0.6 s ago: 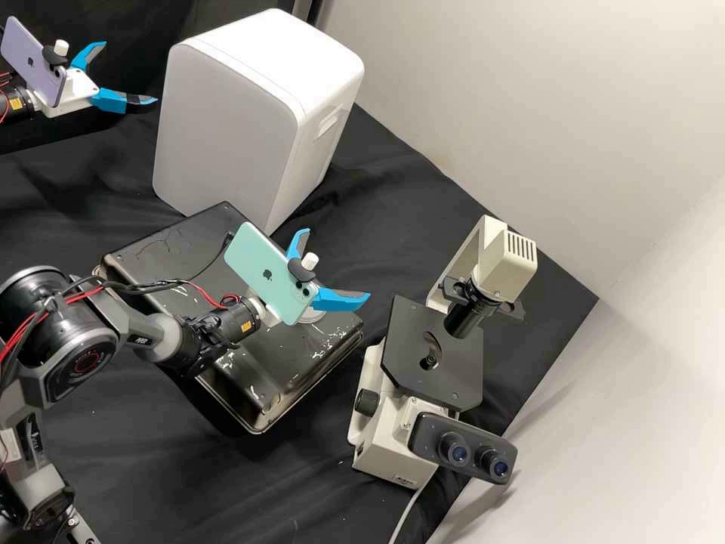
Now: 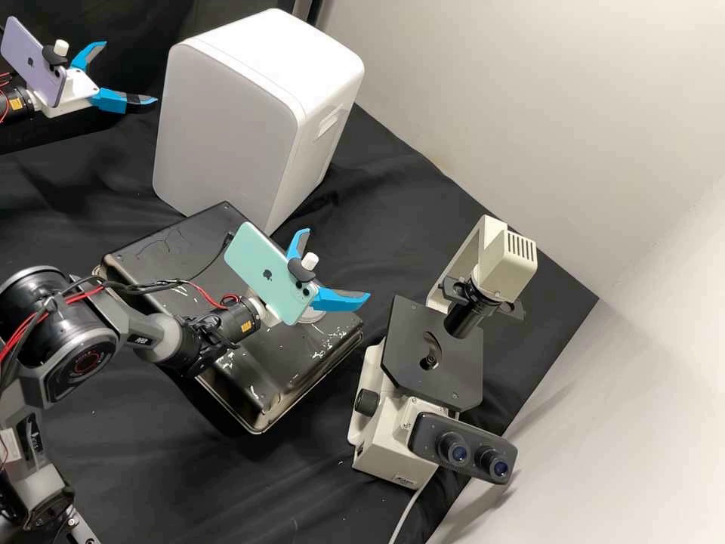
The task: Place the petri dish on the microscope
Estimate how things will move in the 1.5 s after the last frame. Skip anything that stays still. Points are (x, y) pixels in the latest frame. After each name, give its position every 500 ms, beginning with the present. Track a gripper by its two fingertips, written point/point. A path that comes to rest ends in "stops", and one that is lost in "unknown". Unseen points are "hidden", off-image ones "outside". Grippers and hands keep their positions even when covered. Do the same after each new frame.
left gripper with blue fingers: (107, 42)/(159, 100) (118, 90)/(149, 159) (126, 135)/(138, 215) (125, 161)/(122, 245)

